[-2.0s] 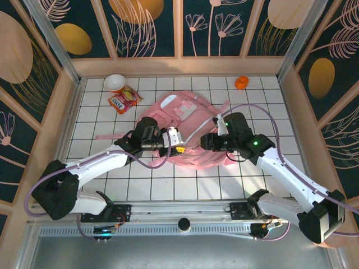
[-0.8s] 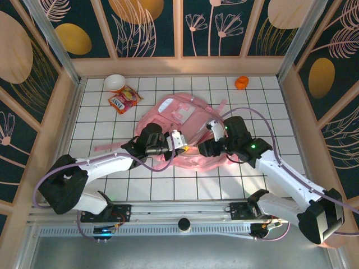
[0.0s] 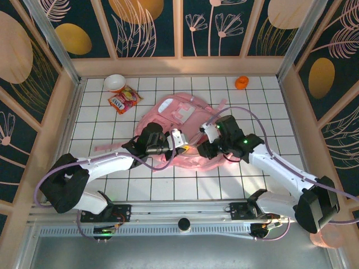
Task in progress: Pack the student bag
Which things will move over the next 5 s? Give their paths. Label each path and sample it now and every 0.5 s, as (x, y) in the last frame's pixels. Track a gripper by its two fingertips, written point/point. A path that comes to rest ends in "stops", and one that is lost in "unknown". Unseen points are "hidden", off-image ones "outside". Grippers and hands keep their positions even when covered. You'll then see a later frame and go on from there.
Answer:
robot's left gripper: (188, 145)/(188, 145) (188, 142)/(188, 142) (188, 141)/(188, 141) (187, 141)/(187, 141) (187, 140)/(187, 140) (187, 140)/(187, 140) (187, 139)/(187, 139) (187, 139)/(187, 139) (186, 140)/(186, 140) (186, 138)/(186, 138) (186, 137)/(186, 137)
robot's right gripper: (197, 150)/(199, 148) (201, 147)/(201, 147) (203, 143)/(204, 143) (199, 143)/(204, 141) (197, 144)/(205, 139) (200, 142)/(200, 141) (201, 141)/(201, 141) (201, 141)/(207, 136) (196, 149)/(198, 147) (200, 143)/(207, 141) (194, 142)/(203, 142)

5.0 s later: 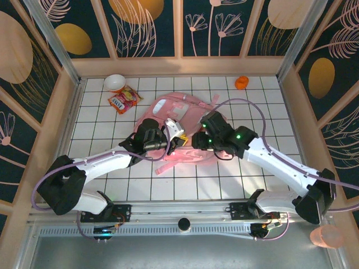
pink backpack: (182, 128) (182, 128) (182, 128) (183, 128) (183, 130) (181, 130) (186, 130) (196, 131) (195, 130) (195, 129) (191, 128)
robot's left gripper: (186, 137)/(186, 137) (187, 137)/(187, 137) (187, 136)/(187, 136) (186, 135)/(186, 135) (177, 127)/(183, 135) (145, 141)/(153, 139) (150, 135)/(158, 131) (157, 124)/(164, 117) (177, 146)/(183, 139) (178, 136)/(178, 136) (169, 135)/(169, 135)
robot's right gripper: (194, 142)/(203, 142) (191, 139)/(198, 140) (198, 138)/(201, 139) (201, 136)/(201, 136) (204, 139)/(205, 139) (202, 144)/(202, 144) (190, 152)/(190, 152) (186, 148)/(186, 148) (185, 150)/(185, 150) (200, 145)/(200, 145) (220, 137)/(220, 137)

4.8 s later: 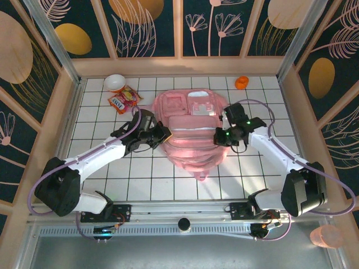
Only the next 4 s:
robot's left gripper: (170, 134)/(170, 134) (170, 136)/(170, 136) (163, 123)/(173, 123) (199, 128)/(204, 141) (208, 134)/(208, 135) (208, 138)/(208, 139) (191, 124)/(196, 141) (102, 120)/(124, 119) (93, 128)/(113, 124)
robot's right gripper: (215, 142)/(215, 142) (221, 136)/(221, 136) (218, 134)/(218, 134) (216, 135)/(216, 135) (217, 134)/(217, 135) (219, 135)/(219, 135) (222, 124)/(238, 124) (233, 124)/(250, 125) (239, 124)/(257, 125)

